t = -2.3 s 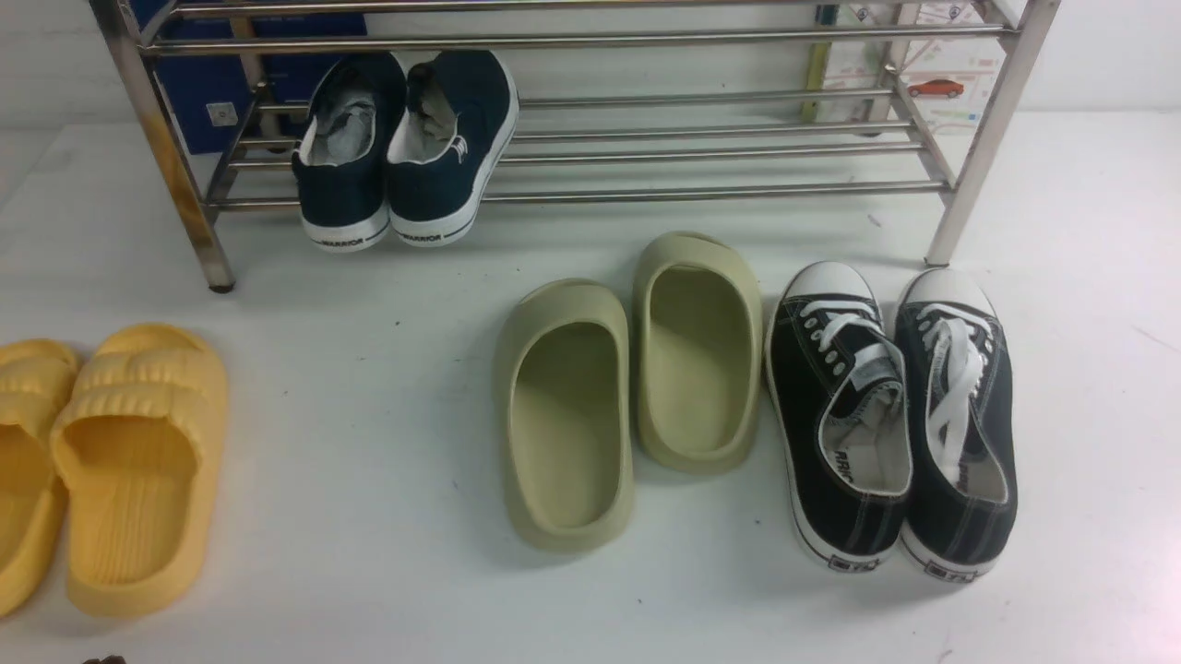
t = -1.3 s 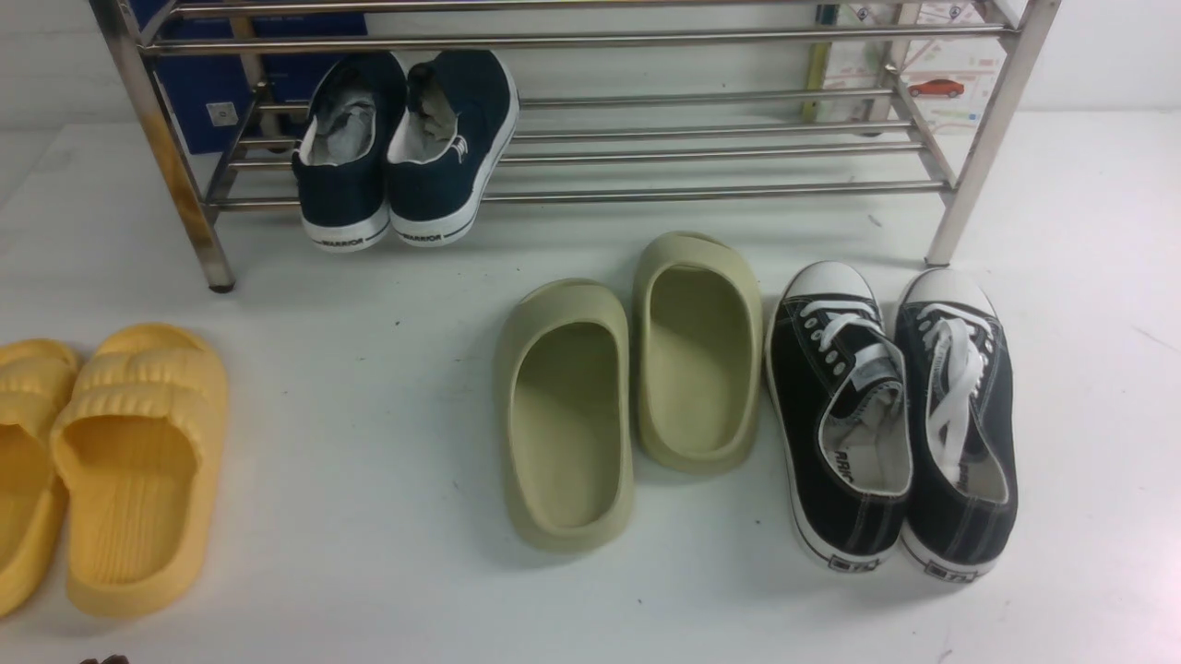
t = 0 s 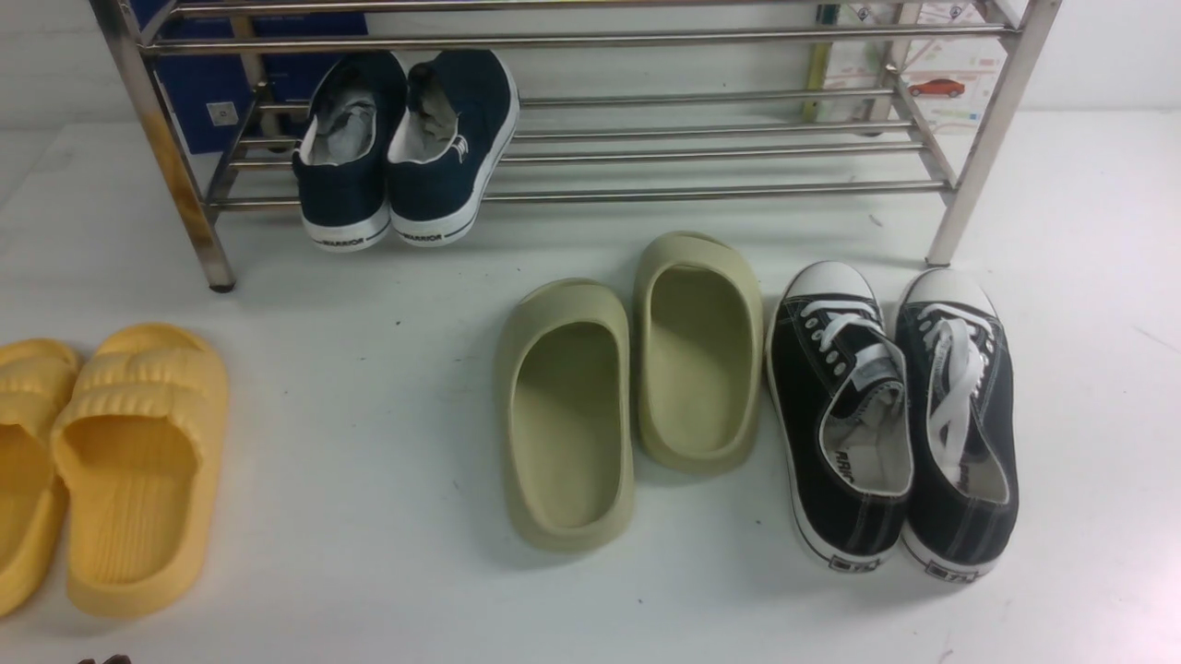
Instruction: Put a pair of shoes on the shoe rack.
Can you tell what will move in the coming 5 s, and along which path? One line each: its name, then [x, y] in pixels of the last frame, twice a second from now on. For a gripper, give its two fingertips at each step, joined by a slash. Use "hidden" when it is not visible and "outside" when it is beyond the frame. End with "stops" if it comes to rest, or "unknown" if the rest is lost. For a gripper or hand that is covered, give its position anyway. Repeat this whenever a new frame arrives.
black canvas sneaker: [840, 417] [840, 417] [823, 376] [802, 325] [781, 274] [767, 216] [757, 165] [756, 150] [760, 162] [759, 159] [757, 149]
robot's right gripper: outside [940, 436]/[990, 423] [801, 511]/[864, 484] [847, 456]/[851, 453] [782, 356]/[786, 354] [769, 298]/[772, 296] [737, 233]/[740, 232] [728, 221]/[740, 214] [729, 192]/[763, 174] [784, 244]/[796, 239] [795, 258]/[795, 258]

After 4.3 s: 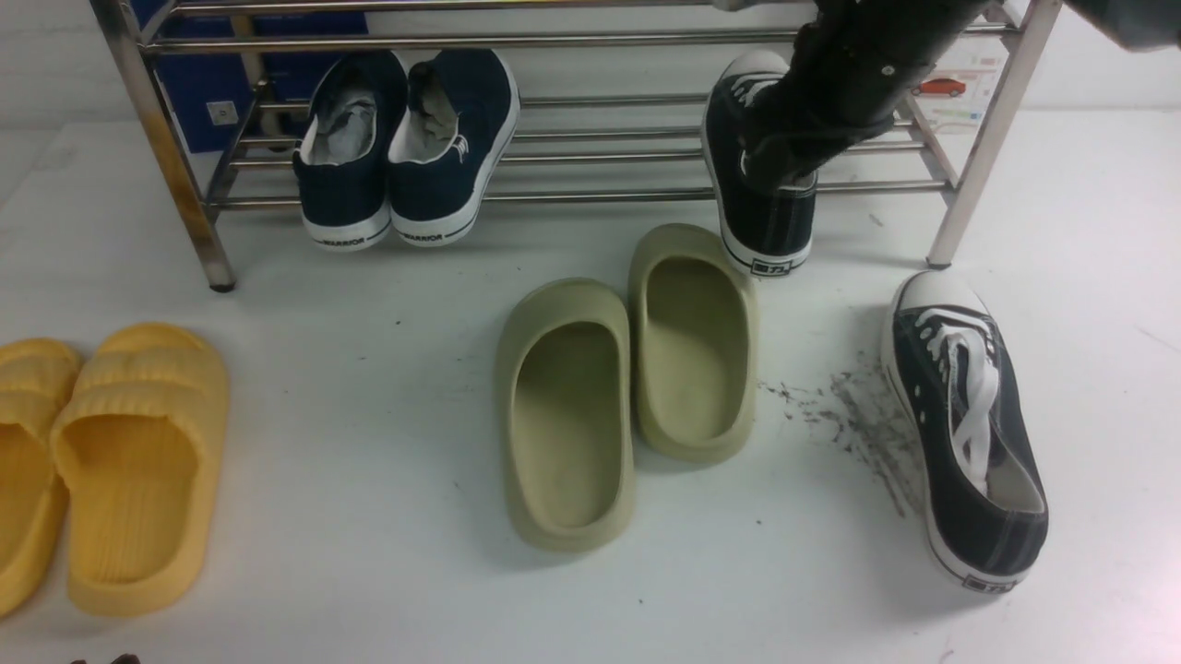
black canvas sneaker: [760, 162] [758, 153] [754, 142] [752, 138] [753, 144] [753, 144] [753, 144] [753, 144] [751, 144] [748, 143] [741, 141]
black canvas sneaker: [967, 433] [967, 433] [967, 433] [967, 433] [966, 434] [963, 435] [960, 436] [942, 405] [946, 364] [940, 313] [909, 249]
robot's right gripper: [757, 182]/[792, 167] [790, 279]/[790, 279] [792, 233]/[792, 233] [787, 220]/[788, 220] [797, 201]/[860, 184] [1012, 353]/[1096, 340] [988, 506]/[1060, 499] [1017, 457]/[1019, 456] [1037, 363]/[1040, 363] [1060, 330]/[1063, 330] [977, 270]/[979, 270]

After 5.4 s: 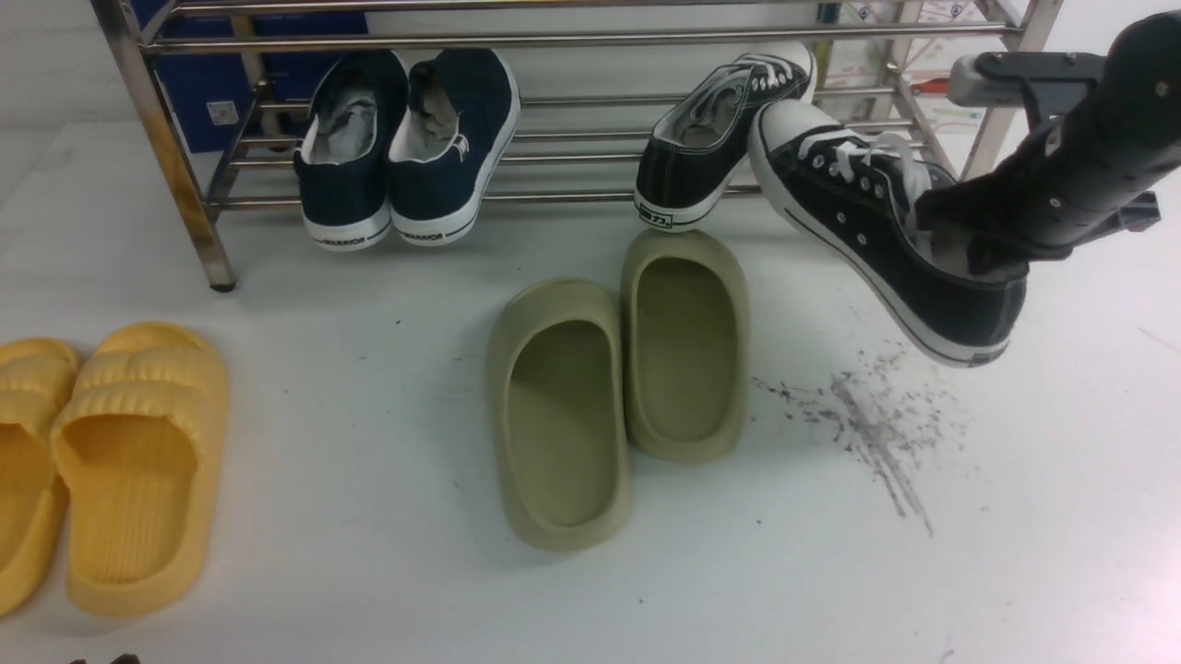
black canvas sneaker: [721, 137] [721, 137] [720, 137] [719, 137] [718, 137] [718, 137] [729, 140] [745, 146] stops
black canvas sneaker: [889, 232] [917, 179] [897, 174] [876, 170] [860, 166] [862, 165] [859, 149] [853, 132] [849, 139] stops
robot's right gripper: [979, 254]/[982, 254] [985, 221]/[987, 221] [925, 210]/[929, 211] [910, 171]/[951, 186] [977, 291]/[1015, 290] [873, 352]/[873, 352] [872, 254]/[872, 254] [887, 157]/[889, 158] [893, 219]/[895, 219] outside outside

